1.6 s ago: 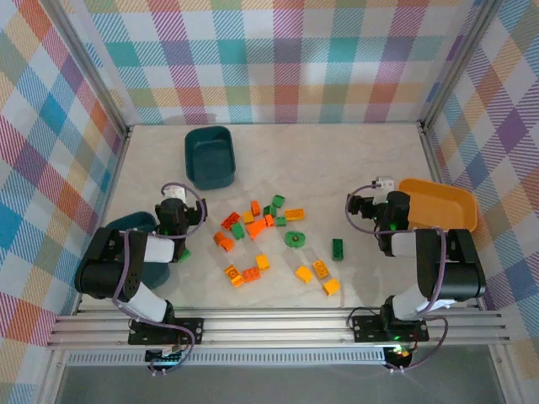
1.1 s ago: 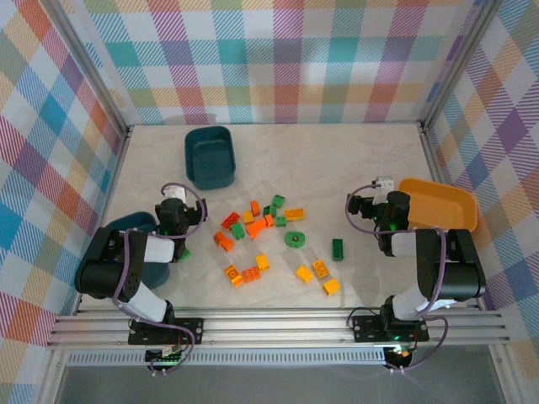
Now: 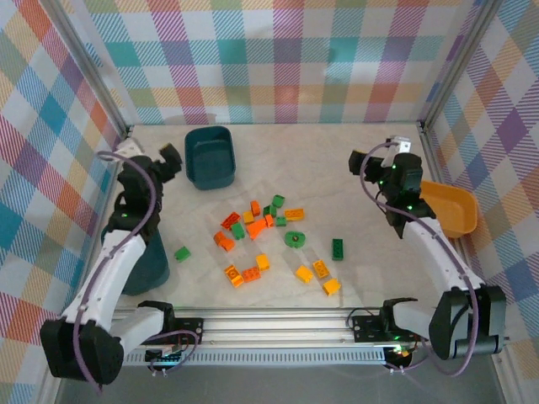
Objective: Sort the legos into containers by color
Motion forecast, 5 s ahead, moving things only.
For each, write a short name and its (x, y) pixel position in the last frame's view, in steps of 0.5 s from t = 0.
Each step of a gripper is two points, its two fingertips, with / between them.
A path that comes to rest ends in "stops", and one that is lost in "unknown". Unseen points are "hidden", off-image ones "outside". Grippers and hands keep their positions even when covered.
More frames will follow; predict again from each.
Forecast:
teal plastic bin: (137, 252) (140, 252) (142, 251) (136, 212) (143, 183) (159, 177) (168, 174) (184, 170) (193, 164) (210, 163) (213, 165)
teal plastic bin: (210, 157) (210, 157) (210, 157) (210, 157) (210, 157) (211, 157) (219, 155) (234, 152) (241, 150) (259, 148) (266, 147)
orange plastic bin: (435, 207) (435, 207) (435, 207) (435, 207) (436, 207) (433, 204) (412, 188) (378, 168) (325, 162) stops
small green lego brick: (182, 254) (190, 248) (198, 242) (204, 237) stops
robot's left gripper: (136, 166)/(166, 150) (141, 230)/(160, 212) (151, 238)/(156, 234) (145, 195)/(146, 194) (164, 171)/(166, 170) (178, 166)/(179, 166) (190, 163)/(191, 163) (208, 158)/(210, 158) (215, 152)/(216, 152) (233, 155)/(236, 156) (230, 153)/(245, 151)
robot's right gripper: (358, 153)/(387, 157) (360, 184)/(382, 195) (366, 185)/(386, 197) (388, 186)/(405, 205) (423, 204)/(431, 230) (419, 213)/(423, 233) (417, 215)/(417, 216) (381, 180)/(382, 181) (346, 173)/(348, 173) (347, 170)/(348, 171) (344, 173)/(345, 174)

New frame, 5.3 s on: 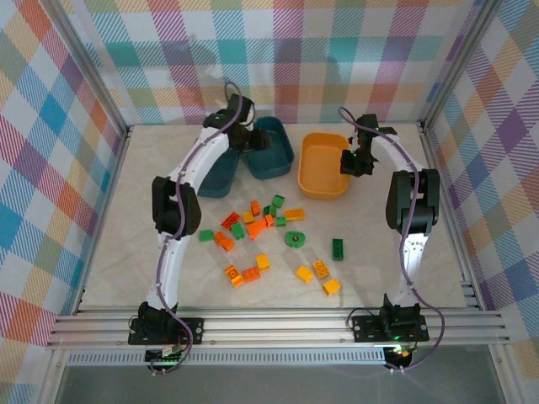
teal plastic bin: (266, 147) (266, 147) (265, 152) (266, 161) (266, 165) (264, 164) (264, 164) (267, 164) stops
robot's left gripper: (253, 149)/(267, 146) (278, 161)/(291, 159) (279, 175)/(290, 173) (280, 184)/(289, 182) (272, 180)/(286, 179) (214, 172)/(236, 161) (232, 170)/(250, 154) (242, 160)/(259, 144) (230, 163)/(251, 150) (207, 225)/(228, 211) (203, 230)/(224, 216)
robot's right gripper: (344, 173)/(345, 174) (344, 177)/(346, 177) (345, 178)/(346, 178) (347, 177)/(348, 177) (340, 171)/(342, 171) (326, 167)/(336, 169) (337, 167)/(353, 171) (344, 200)/(361, 206) (332, 231)/(352, 236) (331, 244)/(346, 247) (336, 246)/(343, 247)

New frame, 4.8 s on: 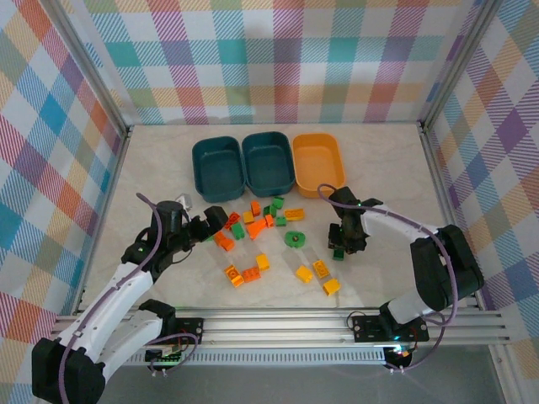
small green lego brick: (205, 236) hidden hidden hidden hidden hidden hidden (207, 232) (208, 232) (209, 229) (240, 190)
long dark green lego brick: (339, 250) (337, 227) (335, 209) (315, 167) hidden hidden hidden (314, 166) stops
robot's left gripper: (203, 229)/(224, 215) (200, 233)/(220, 220) (194, 240)/(216, 225) (193, 245)/(215, 228) (191, 243)/(214, 226) (193, 254)/(203, 229) (203, 247)/(201, 223) (204, 238)/(205, 218) (206, 238)/(208, 224) (207, 235)/(208, 226) (207, 205)/(209, 194)
robot's right gripper: (335, 246)/(343, 248) (337, 240)/(344, 241) (329, 190)/(336, 191) (316, 161)/(322, 161) (313, 160)/(328, 161) (316, 206)/(331, 206) (322, 207)/(339, 207) (325, 207)/(342, 207) (325, 208)/(342, 208) (325, 208)/(342, 208) (336, 207)/(353, 210)

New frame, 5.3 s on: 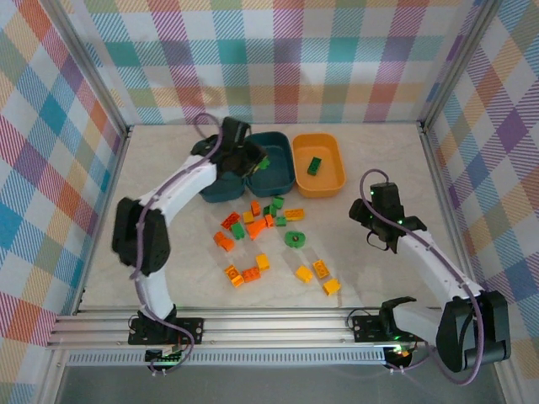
small green lego brick: (263, 162) (317, 164) (323, 181) (325, 181) (327, 181) (327, 181) (327, 181) hidden hidden hidden hidden
rectangular yellow lego brick: (320, 269) (320, 269) (320, 269) (320, 269) (320, 269) (323, 267) (322, 258) (299, 218) (277, 179) (272, 173) (271, 175)
robot's left gripper: (258, 165)/(264, 157) (311, 162)/(318, 158) (307, 167)/(321, 161) (254, 181)/(274, 172) (216, 239)/(239, 224) (218, 234)/(240, 219) (218, 234)/(240, 219) (196, 243)/(217, 223) (196, 247)/(217, 227) (201, 243)/(221, 223) (214, 245)/(232, 226)
robot's right gripper: (357, 208)/(372, 216) (355, 207)/(370, 215) (353, 206)/(368, 213) (319, 224)/(339, 225) (315, 261)/(333, 259) (313, 268)/(330, 265) (321, 261)/(329, 259) (286, 193)/(294, 192) (268, 168)/(276, 167) (275, 179)/(292, 176) (281, 237)/(302, 228)

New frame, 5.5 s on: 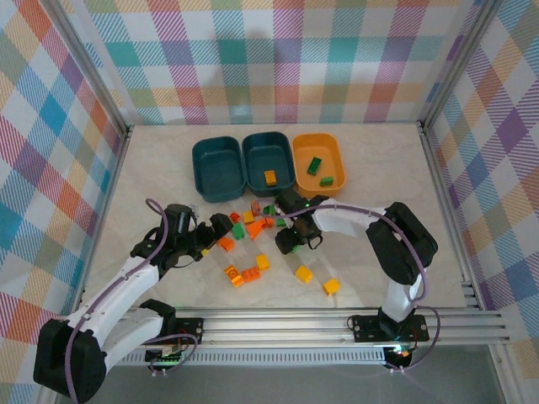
round green lego piece: (293, 242) hidden hidden (319, 170) (323, 176) stops
sloped orange lego brick: (255, 228) (255, 228) (255, 228) (255, 228) (255, 228) (255, 228) (255, 228) (256, 230) (268, 238) (270, 241) (270, 233)
robot's left gripper: (213, 244)/(231, 226) (212, 245)/(231, 227) (208, 242)/(228, 224) (202, 241)/(223, 221) (202, 240)/(224, 221) (190, 249)/(210, 227) (190, 250)/(209, 228) (189, 252)/(209, 230) (189, 252)/(209, 231) (187, 249)/(208, 228) (179, 244)/(197, 220)
robot's right gripper: (285, 246)/(303, 236) (288, 241)/(300, 235) (299, 198)/(313, 195) (315, 166)/(328, 165) (313, 165)/(331, 164) (262, 230)/(281, 224) (249, 222)/(271, 229) (253, 223)/(269, 229) (263, 231)/(274, 234) (266, 233)/(273, 234) (251, 202)/(258, 202)

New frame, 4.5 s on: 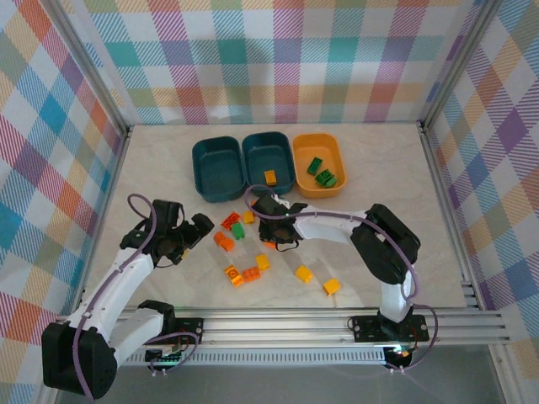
sloped orange lego brick: (270, 241) (270, 233) hidden (229, 181) stops
square yellow lego brick: (304, 274) (304, 274) (304, 274) (304, 274) (304, 274) (304, 274) (304, 274) hidden hidden hidden (259, 182)
robot's left gripper: (187, 249)/(208, 228) (179, 244)/(197, 220) (183, 247)/(200, 223) (184, 241)/(201, 217) (188, 230)/(204, 207) (200, 241)/(216, 219) (208, 264)/(225, 243) (203, 254)/(221, 231) (200, 244)/(219, 222) (205, 246)/(225, 226) (208, 246)/(227, 227)
robot's right gripper: (266, 233)/(273, 234) (250, 201)/(257, 201) (215, 174)/(221, 172) (220, 179)/(230, 176) (232, 180)/(246, 174) (293, 248)/(314, 239) (299, 275)/(319, 265) (303, 270)/(309, 266) (279, 184)/(287, 183) (266, 168)/(273, 166) (261, 167)/(276, 163)

